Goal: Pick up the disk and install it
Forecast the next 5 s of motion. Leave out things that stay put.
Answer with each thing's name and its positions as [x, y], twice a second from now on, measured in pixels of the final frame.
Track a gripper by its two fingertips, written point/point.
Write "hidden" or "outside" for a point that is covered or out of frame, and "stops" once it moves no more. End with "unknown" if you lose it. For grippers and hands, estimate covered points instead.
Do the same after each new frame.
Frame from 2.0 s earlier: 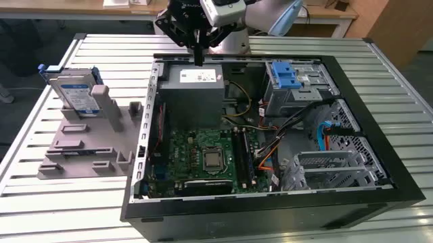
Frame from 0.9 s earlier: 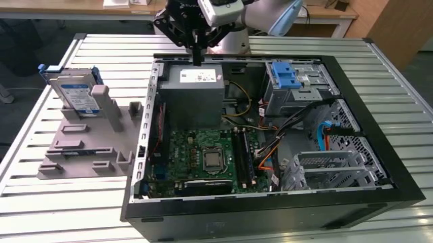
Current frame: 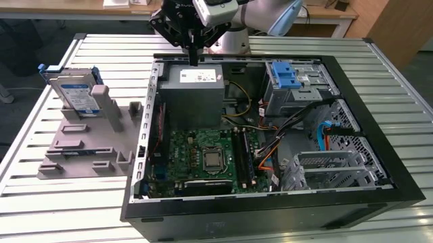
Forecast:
gripper: [192, 65]/[196, 65] [190, 66]/[195, 66] [189, 66]/[193, 66] [187, 66]/[191, 66] [186, 66]/[190, 66] [185, 66]/[189, 66] [183, 66]/[187, 66] [181, 66]/[185, 66] [179, 66]/[184, 66] stops

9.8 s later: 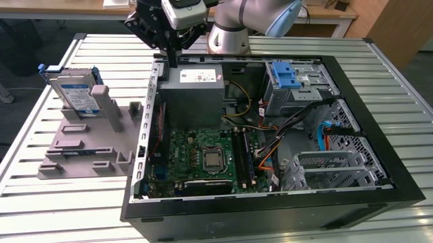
gripper: [171, 68]/[175, 68] [171, 68]/[175, 68] [170, 68]/[174, 68] [169, 67]/[173, 67] [167, 67]/[171, 67] [165, 66]/[169, 66] [162, 65]/[166, 65] [159, 65]/[163, 65] stops

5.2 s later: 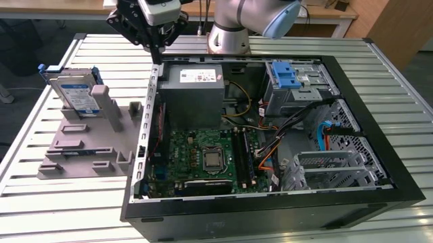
gripper: [156, 64]/[160, 64] [154, 64]/[158, 64] [152, 64]/[156, 64] [150, 64]/[154, 64] [149, 63]/[153, 63] [147, 63]/[151, 63] [146, 63]/[150, 63] [144, 63]/[148, 63] [142, 63]/[146, 63] stops

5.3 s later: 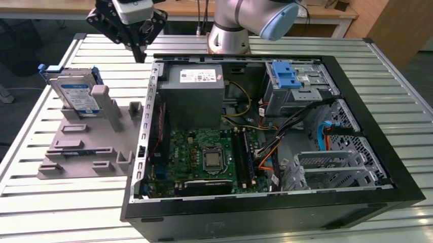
gripper: [138, 63]/[142, 63] [137, 62]/[141, 62] [135, 62]/[139, 62] [133, 62]/[138, 62] [132, 62]/[136, 62] [129, 62]/[133, 62] [126, 61]/[130, 61] [123, 59]/[127, 59] [120, 59]/[124, 59] [117, 58]/[121, 58] [111, 58]/[115, 58]

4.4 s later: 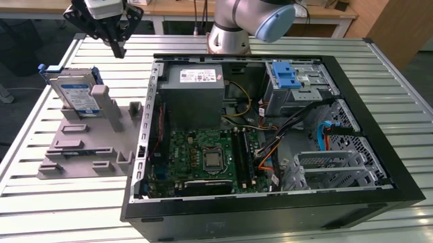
gripper: [118, 58]/[122, 58] [112, 58]/[116, 58] [108, 58]/[112, 58] [102, 58]/[106, 58] [94, 56]/[98, 56] [89, 56]/[93, 56] [84, 56]/[88, 56] [79, 55]/[83, 55] [72, 55]/[76, 55] [66, 55]/[70, 55] [59, 56]/[63, 56]

